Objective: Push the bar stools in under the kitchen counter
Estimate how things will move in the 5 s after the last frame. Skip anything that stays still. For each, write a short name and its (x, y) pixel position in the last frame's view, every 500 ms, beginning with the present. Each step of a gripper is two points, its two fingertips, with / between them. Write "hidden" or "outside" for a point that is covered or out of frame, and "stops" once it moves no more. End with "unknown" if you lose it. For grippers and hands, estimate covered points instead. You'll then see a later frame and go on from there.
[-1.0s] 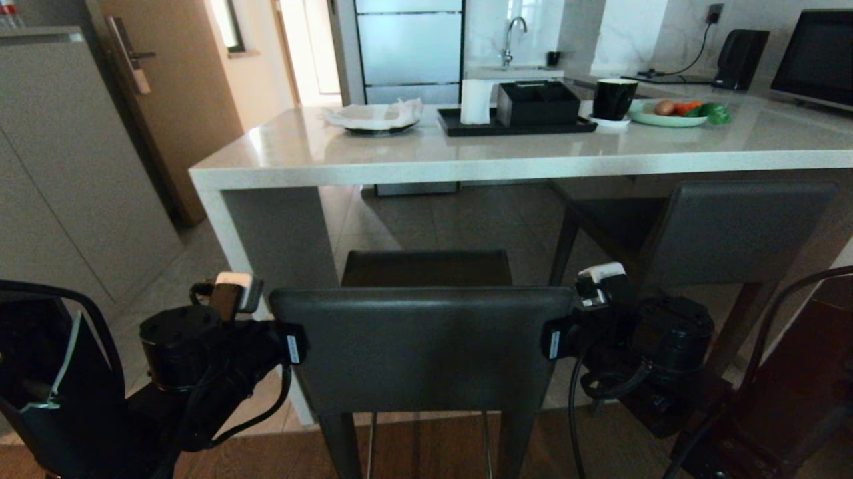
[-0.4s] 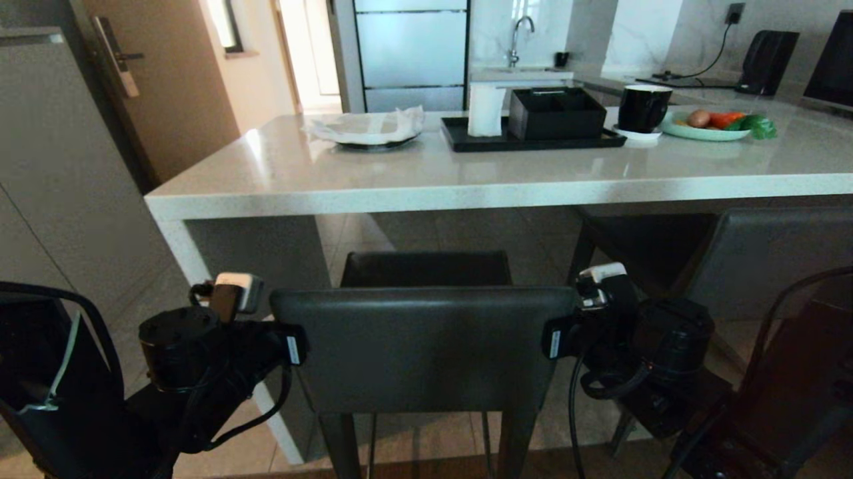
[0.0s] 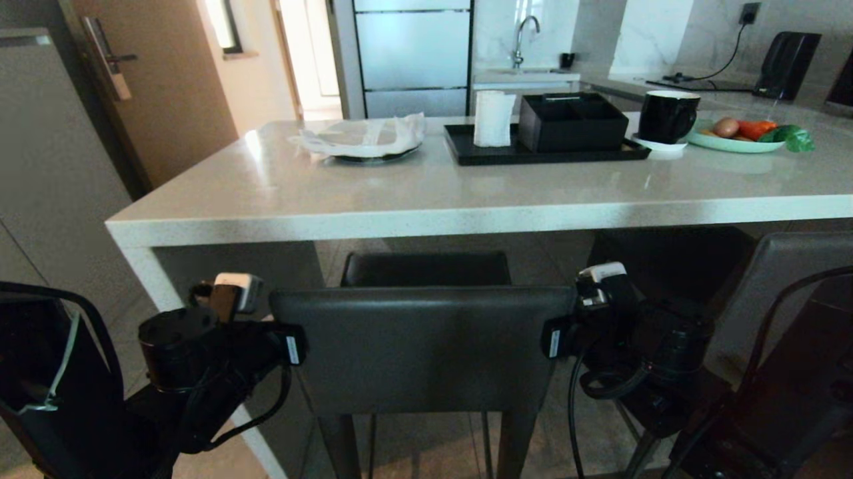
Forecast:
robot's left gripper: (320, 303)/(321, 303) (320, 304)/(321, 304) (316, 317)/(318, 317) (285, 321)/(287, 321) (266, 342)/(268, 342) (220, 318)/(222, 318) (132, 282)/(135, 282) outside/(3, 310) outside outside outside
robot's right gripper: (536, 284)/(537, 284) (537, 285)/(538, 285) (540, 289)/(541, 288) (593, 284)/(594, 284) (623, 291)/(625, 291) (685, 310)/(686, 310) (745, 286)/(747, 286) outside outside outside outside

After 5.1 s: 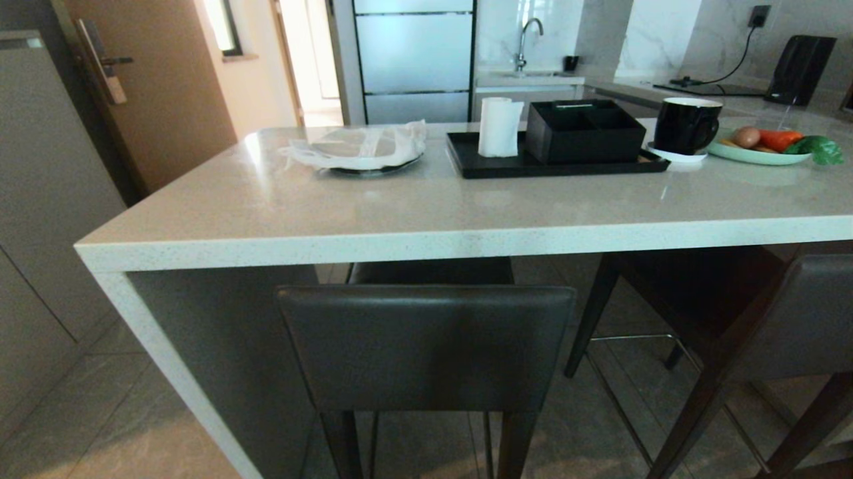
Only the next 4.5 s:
dark leather bar stool: (426, 361) (426, 361) (426, 361) (426, 361) (426, 361) (393, 361) (333, 361) (276, 360) (239, 358) (225, 356)

